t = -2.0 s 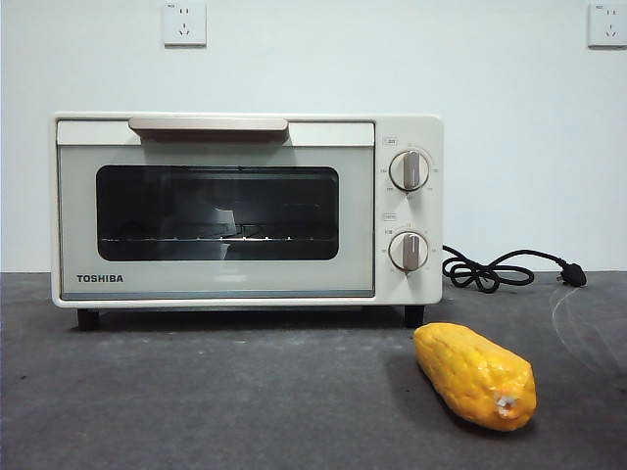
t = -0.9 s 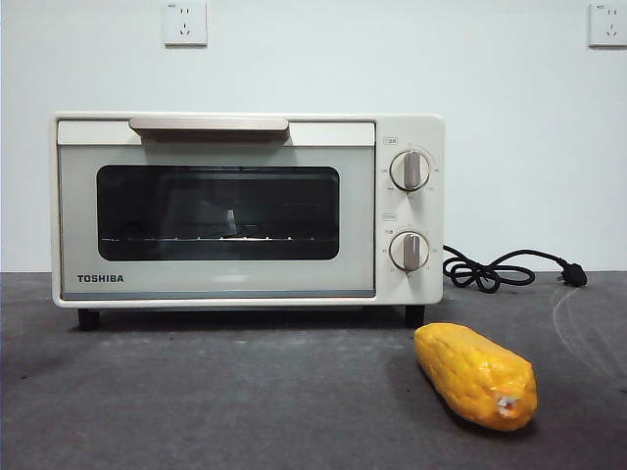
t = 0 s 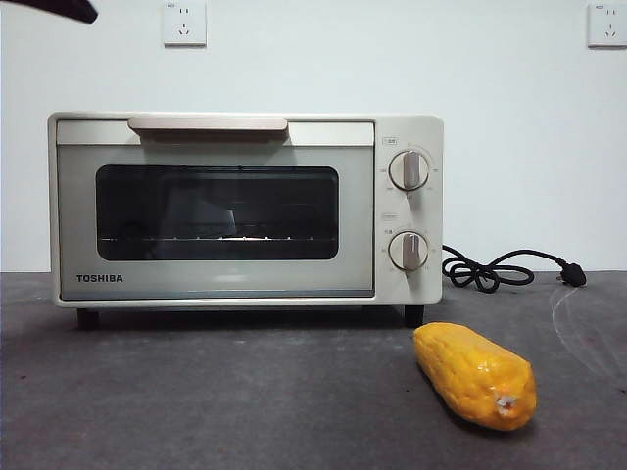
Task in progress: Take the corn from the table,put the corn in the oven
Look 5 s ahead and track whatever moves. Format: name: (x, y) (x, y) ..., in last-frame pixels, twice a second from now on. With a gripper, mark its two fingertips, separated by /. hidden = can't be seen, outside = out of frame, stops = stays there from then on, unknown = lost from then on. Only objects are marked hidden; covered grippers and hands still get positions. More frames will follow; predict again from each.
yellow corn cob: (475, 376) (475, 376) (475, 376) (475, 376) (477, 377) (468, 380) (333, 169) hidden hidden hidden hidden
oven door with glass window: (216, 209) (216, 209) (216, 209) (216, 209) (216, 209) (216, 209) (216, 209) (216, 209) (216, 209) (215, 209) (208, 219)
left gripper: (91, 21)/(96, 14) outside outside outside outside (107, 5)/(111, 0) (144, 23)/(148, 16) (157, 76)/(161, 70) (186, 117)/(192, 114) (198, 121)/(204, 117) (170, 159)/(178, 154)
right gripper: outside (452, 26)/(510, 93) (399, 194)/(509, 238) (412, 325)/(530, 335) (430, 365)/(521, 364) (429, 375)/(494, 360) (291, 151)/(377, 143) outside outside outside outside

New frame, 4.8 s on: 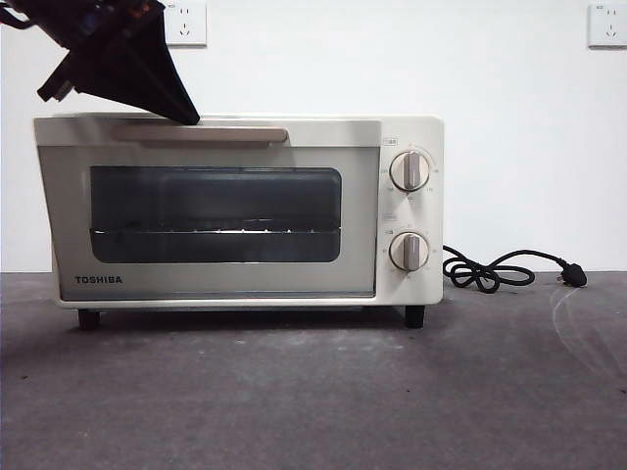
yellow corn cob: hidden hidden hidden (184, 5) (158, 108) (188, 188) (207, 211) (214, 223) stops
oven door with glass window: (212, 209) (202, 238) (207, 307) (208, 321) stops
left gripper: (192, 124)/(198, 119) (133, 215)/(144, 211) outside outside outside outside outside outside outside outside outside
right gripper: outside outside outside outside (139, 145)/(172, 123) (178, 202)/(199, 179) (198, 224)/(214, 201) (194, 232)/(234, 204) (168, 231)/(221, 194) (145, 147)/(194, 93) outside

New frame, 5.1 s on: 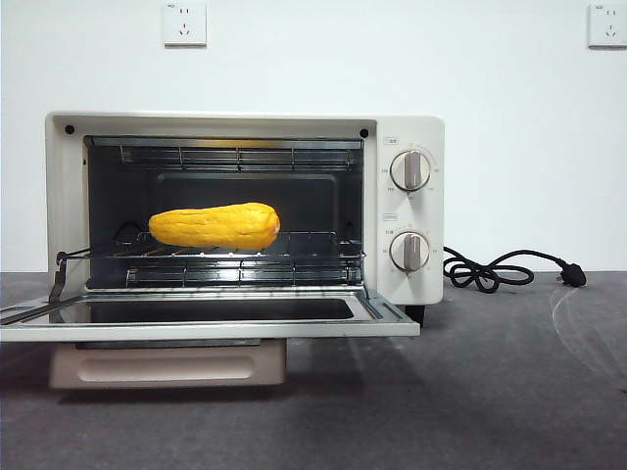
yellow corn cob: (216, 226) (216, 226) (216, 226) (216, 226) (216, 226) (216, 226) (224, 213) (233, 217) stops
oven door with glass window: (208, 321) (208, 321) (208, 321) (208, 321) (208, 321) (208, 320) (206, 265) (217, 209) stops
left gripper: outside outside outside outside outside outside (6, 297)/(11, 290) (54, 183)/(58, 179) (70, 171)/(73, 166) (50, 138)/(54, 134) outside

